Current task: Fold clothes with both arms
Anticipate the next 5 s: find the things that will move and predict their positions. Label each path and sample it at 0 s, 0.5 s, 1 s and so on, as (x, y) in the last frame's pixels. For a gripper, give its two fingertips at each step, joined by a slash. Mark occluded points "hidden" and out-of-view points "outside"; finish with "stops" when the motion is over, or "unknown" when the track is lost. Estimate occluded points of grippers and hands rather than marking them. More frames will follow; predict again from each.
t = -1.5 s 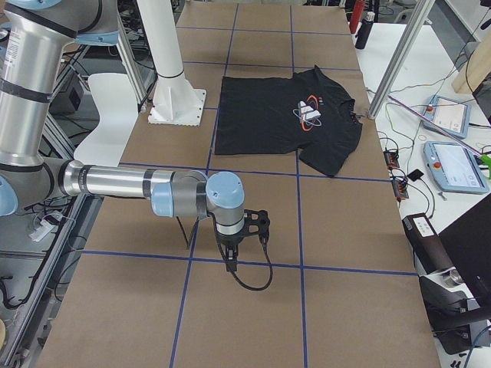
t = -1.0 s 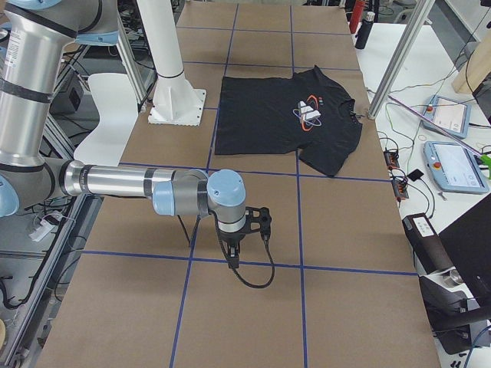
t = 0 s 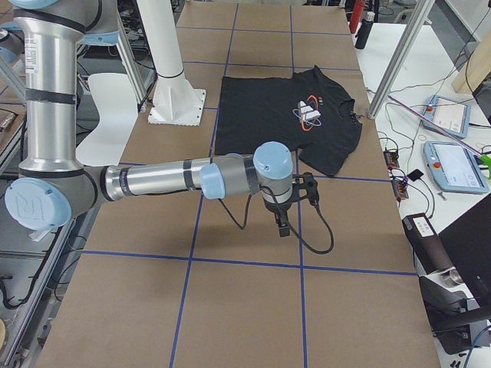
robot's left gripper: outside outside/(314, 7) (321, 12)/(312, 19) (320, 14)/(311, 21) stops
robot's right gripper: (282, 203)/(289, 229) (313, 190)/(323, 213) (329, 169)/(337, 188) (334, 165)/(340, 183) (331, 161)/(337, 176) (330, 166)/(335, 178) (330, 170)/(333, 178) (333, 172)/(333, 172) (332, 146)/(332, 146) (323, 123)/(323, 123) (317, 122)/(317, 122)

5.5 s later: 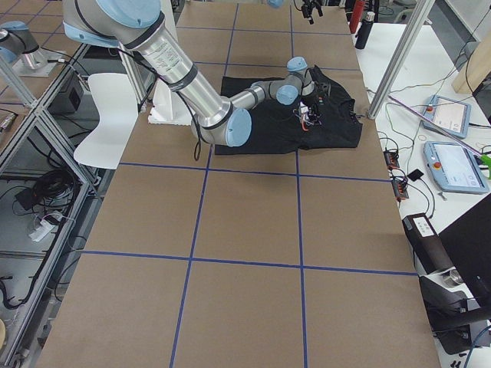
robot's left gripper: (320, 18)/(312, 26) (327, 31)/(318, 39) (326, 49)/(317, 57) (323, 56)/(314, 64) (320, 61)/(312, 68) (317, 65)/(310, 71) (314, 68)/(313, 69) (314, 67)/(314, 67) (317, 63)/(316, 63) (321, 65)/(321, 65) (315, 84)/(315, 85)
robot's right gripper: (319, 113)/(318, 121) (326, 109)/(325, 121) (328, 122)/(331, 136) stops

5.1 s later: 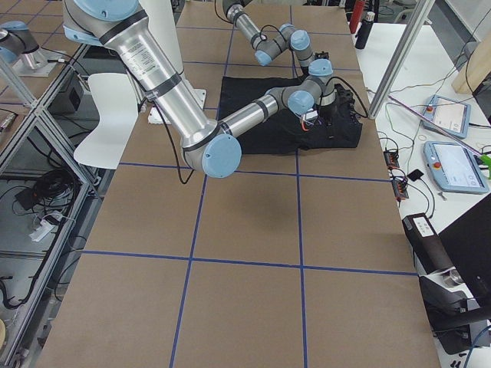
robot's left gripper: (315, 87)/(315, 87) (319, 89)/(319, 89) (321, 88)/(321, 92) (314, 74)/(312, 85) (293, 57)/(288, 65) (269, 57)/(265, 64) (240, 68)/(237, 74) (227, 74)/(225, 80) (226, 77)/(224, 81) stops
robot's right gripper: (328, 125)/(331, 139) (327, 125)/(329, 139) (326, 124)/(328, 138) (321, 120)/(323, 135) (291, 122)/(291, 137) (248, 125)/(246, 140) (230, 128)/(228, 143) stops

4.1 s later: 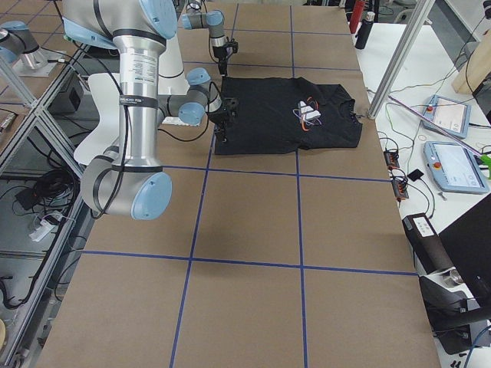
black printed T-shirt: (285, 116) (285, 116) (285, 116) (285, 116) (285, 116) (285, 116) (285, 115) (285, 115) (273, 110) (258, 104) (266, 107)
robot's left gripper: (225, 77)/(224, 81) (226, 78)/(225, 81) (225, 79)/(225, 79) (226, 77)/(226, 78) (228, 76)/(228, 76) (228, 76)/(228, 76) (228, 76)/(228, 76) (228, 75)/(228, 75) (227, 58)/(227, 58) (217, 39)/(217, 39) (223, 45)/(223, 45)
robot's right gripper: (230, 128)/(227, 143) (230, 128)/(227, 143) (229, 130)/(227, 145) (225, 136)/(222, 150) (221, 144)/(218, 156) (220, 147)/(217, 156) (218, 150)/(217, 155) (217, 152)/(216, 152) (214, 130)/(214, 130) (194, 108)/(194, 108) (209, 109)/(209, 109)

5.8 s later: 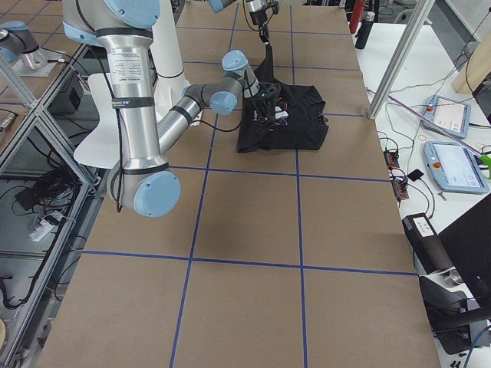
robot's left gripper: (269, 49)/(269, 49) (286, 43)/(286, 43) (303, 59)/(303, 59) (311, 70)/(311, 70) (312, 72)/(312, 72) (314, 70)/(313, 72) (306, 59)/(303, 67) (285, 58)/(280, 64) (269, 69)/(265, 75) (261, 77)/(259, 81) (259, 80)/(258, 80)
robot's right gripper: (269, 121)/(269, 121) (290, 119)/(290, 119) (302, 125)/(302, 125) (306, 137)/(306, 137) (309, 143)/(309, 143) (311, 144)/(310, 146) (313, 133)/(309, 147) (311, 126)/(307, 141) stops

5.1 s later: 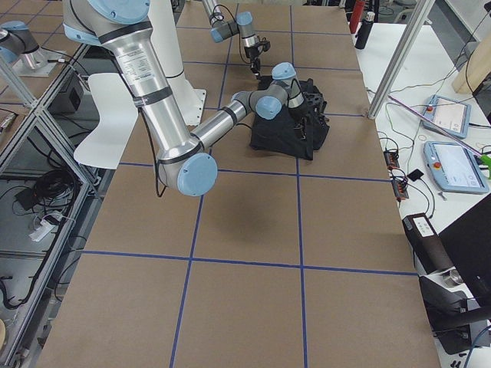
black printed T-shirt: (288, 117) (295, 108) (301, 98) (307, 91) stops
robot's left gripper: (259, 79)/(259, 79) (275, 66)/(275, 66) (307, 54)/(307, 54) (330, 56)/(330, 56) (328, 48)/(325, 55) (324, 44)/(319, 52) stops
robot's right gripper: (309, 125)/(305, 140) (305, 124)/(302, 139) (303, 122)/(299, 137) (300, 121)/(297, 136) (297, 114)/(293, 128) (297, 109)/(292, 121) (287, 114)/(284, 123) (282, 116)/(280, 123) (282, 118)/(280, 124) (281, 120)/(281, 120) (281, 120)/(281, 120)

